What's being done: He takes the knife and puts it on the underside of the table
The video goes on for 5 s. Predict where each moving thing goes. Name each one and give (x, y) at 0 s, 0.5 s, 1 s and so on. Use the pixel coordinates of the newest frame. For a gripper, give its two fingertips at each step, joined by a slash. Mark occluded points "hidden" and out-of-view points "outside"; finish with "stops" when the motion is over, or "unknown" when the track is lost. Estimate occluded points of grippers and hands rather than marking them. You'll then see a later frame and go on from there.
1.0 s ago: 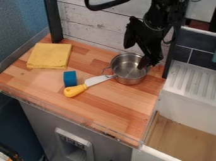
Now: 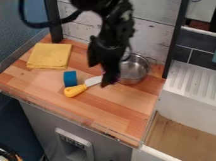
yellow-handled toy knife: (87, 85) (87, 85) (87, 85) (83, 85) (78, 85) (72, 85) (51, 95) (52, 89) (53, 83) (63, 79) (80, 76)
blue cube: (70, 79) (70, 79) hidden hidden hidden hidden (70, 74) (72, 74) (73, 74) (79, 75) (91, 76)
black robot gripper: (91, 66)/(103, 86) (70, 78)/(82, 96) (67, 87)/(77, 102) (66, 88)/(75, 100) (62, 90)/(71, 99) (57, 91)/(67, 98) (36, 100)/(47, 107) (38, 95)/(49, 101) (39, 89)/(51, 95) (50, 86)/(62, 92) (70, 85)/(81, 90)

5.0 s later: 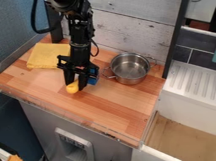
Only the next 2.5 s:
yellow-handled toy knife: (80, 76) (87, 73) (85, 88) (90, 97) (96, 100) (104, 104)
blue cube: (91, 76) (98, 74) (105, 81) (115, 90) (122, 96) (128, 101)
steel pot: (130, 69) (131, 69) (134, 70) (138, 72) stops
black robot gripper: (70, 85)/(81, 90) (77, 82)/(88, 86) (73, 96)/(84, 103) (77, 104)/(86, 112) (82, 106)/(90, 115) (91, 108)/(99, 118)

